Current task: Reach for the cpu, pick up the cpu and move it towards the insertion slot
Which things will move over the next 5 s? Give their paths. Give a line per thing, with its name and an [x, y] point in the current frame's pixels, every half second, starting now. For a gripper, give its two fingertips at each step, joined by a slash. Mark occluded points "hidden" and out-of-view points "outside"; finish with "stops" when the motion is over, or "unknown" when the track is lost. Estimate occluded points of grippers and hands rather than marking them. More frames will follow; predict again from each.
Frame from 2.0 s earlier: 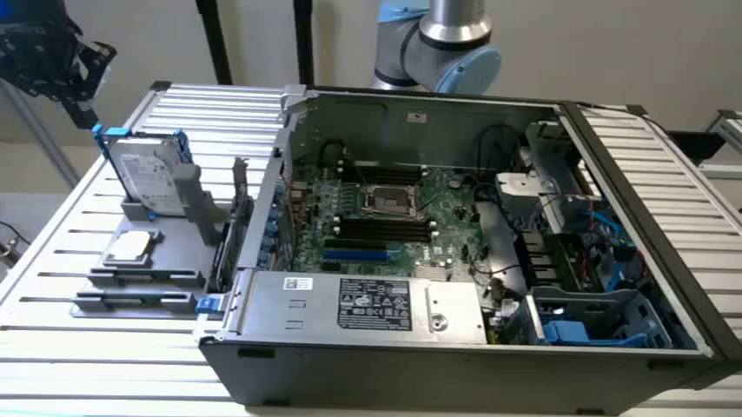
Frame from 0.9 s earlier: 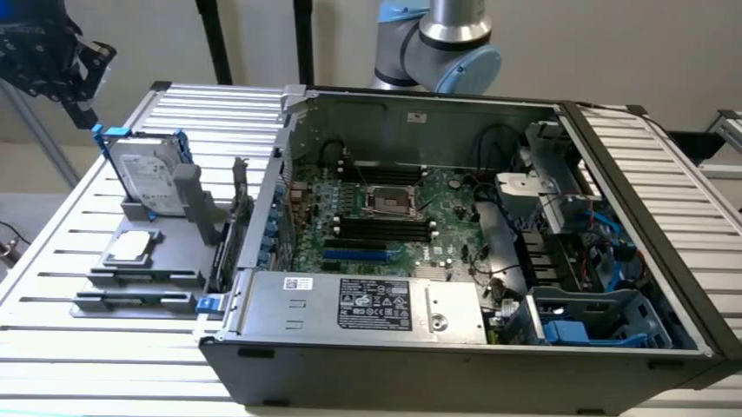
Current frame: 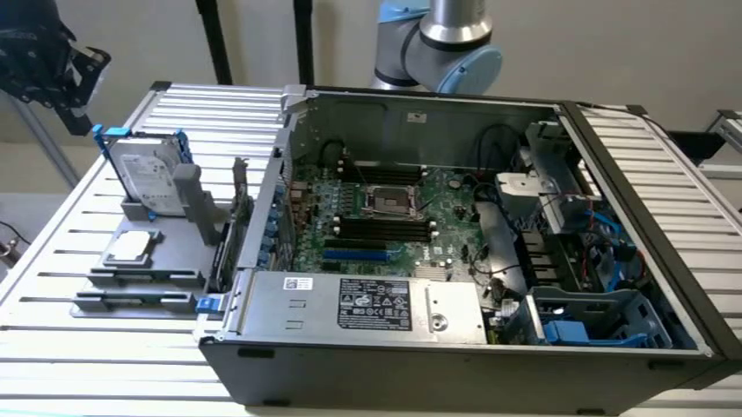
gripper: [83, 129]/[82, 129] [78, 135]/[77, 135] [73, 140]/[73, 140] [80, 144]/[64, 143] [91, 147]/[55, 145] [100, 151]/[47, 149] [105, 156]/[44, 154] [107, 162]/[48, 160] [110, 168]/[52, 166] [113, 174]/[56, 172] [116, 180]/[59, 178]

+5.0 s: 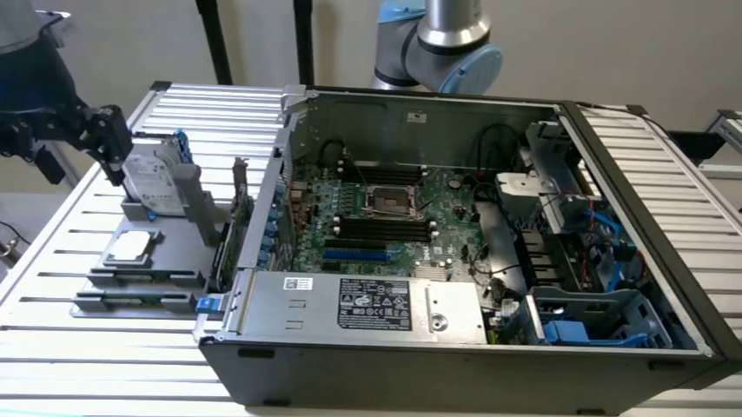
gripper: [116, 180]/[59, 178] [118, 186]/[62, 184] [121, 192]/[65, 190] [124, 198]/[69, 197] [128, 204]/[74, 202] [131, 209]/[78, 208] [134, 214]/[82, 213] [137, 219]/[85, 218] [140, 224]/[89, 222] [143, 228]/[93, 227] [145, 232]/[96, 231]

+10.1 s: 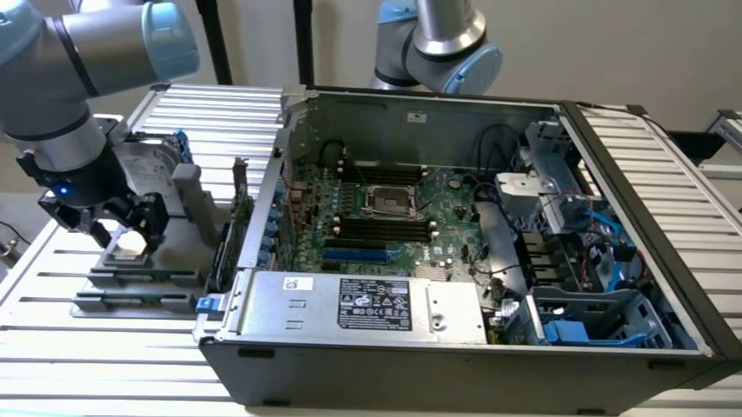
square silver CPU: [131, 247] [131, 247] [131, 247] [131, 247] [128, 243] [122, 232] [114, 222] [106, 211] [99, 199] [97, 186] [100, 172]
gripper: [152, 244]/[105, 242] [150, 245]/[110, 243] [150, 245]/[111, 243] [147, 246]/[115, 244] [146, 243]/[114, 241] [140, 233]/[107, 232] [134, 223]/[100, 221] [127, 213]/[92, 211] [120, 201]/[84, 199] [115, 189]/[77, 187] [120, 176]/[81, 174]

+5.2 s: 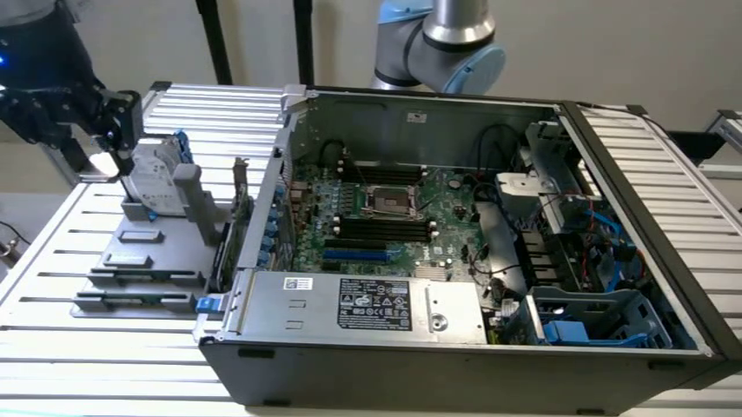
square silver CPU: [102, 167] [115, 153] [127, 140] [143, 129] [162, 124] [182, 121] [205, 118] [226, 117] [248, 117] [270, 116] [293, 115]
gripper: [125, 170]/[85, 168] [137, 155]/[96, 153] [152, 141]/[109, 139] [169, 132]/[125, 129] [188, 126]/[144, 124] [209, 124]/[165, 121] [230, 122]/[186, 119] [251, 121]/[208, 118] [273, 121]/[230, 118] [295, 121]/[252, 118] [316, 121]/[274, 118]

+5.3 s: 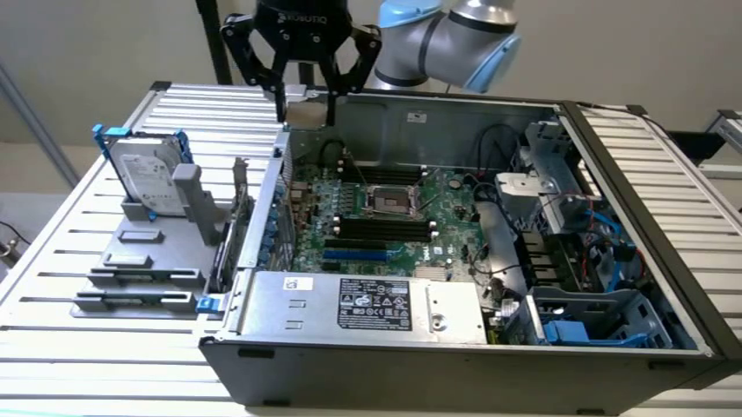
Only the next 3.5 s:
square silver CPU: [306, 115] [323, 113] [341, 110] [358, 108] [376, 106] [387, 104] [394, 103] [399, 105]
gripper: [329, 121]/[287, 118] [350, 120]/[309, 117] [370, 118]/[330, 116] [386, 115]/[346, 113] [398, 112]/[359, 109] [407, 108]/[369, 105] [412, 108]/[376, 105] [415, 109]/[381, 106]

